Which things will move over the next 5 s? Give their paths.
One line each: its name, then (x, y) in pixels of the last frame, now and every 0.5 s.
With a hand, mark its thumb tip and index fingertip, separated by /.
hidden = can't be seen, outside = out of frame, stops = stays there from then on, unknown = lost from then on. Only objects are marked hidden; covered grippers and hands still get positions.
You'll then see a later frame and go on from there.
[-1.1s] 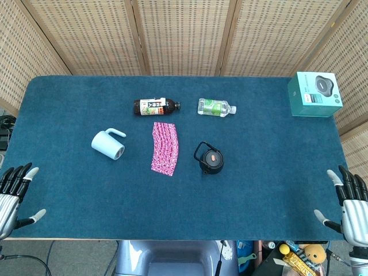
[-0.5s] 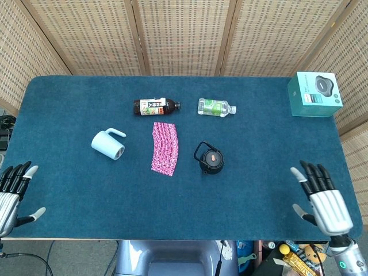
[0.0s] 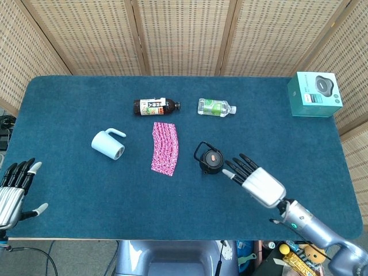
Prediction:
black teapot: (210, 160) (210, 160) (213, 158) (220, 155) (229, 153) (235, 152) stops
black teapot lid: (213, 158) (213, 158) (215, 157) (219, 156) hidden (235, 151) stops
right robot hand: (244, 189)/(223, 170) (203, 179)/(186, 169) (206, 172)/(193, 163) (217, 163)/(208, 151) (229, 152)/(222, 137) (234, 149)/(228, 133) (235, 150)/(232, 137) (233, 152)/(230, 142) (233, 153)/(230, 145) (234, 153)/(232, 146) (235, 153)/(233, 147)

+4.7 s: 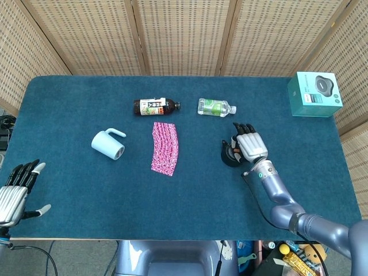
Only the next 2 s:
black teapot lid: (235, 151) (235, 151) (236, 150) (224, 164) (223, 190)
right robot hand: (235, 154)/(233, 147) (235, 153)/(233, 148) (235, 152)/(233, 147) (223, 166)/(220, 161) (223, 191)/(219, 188)

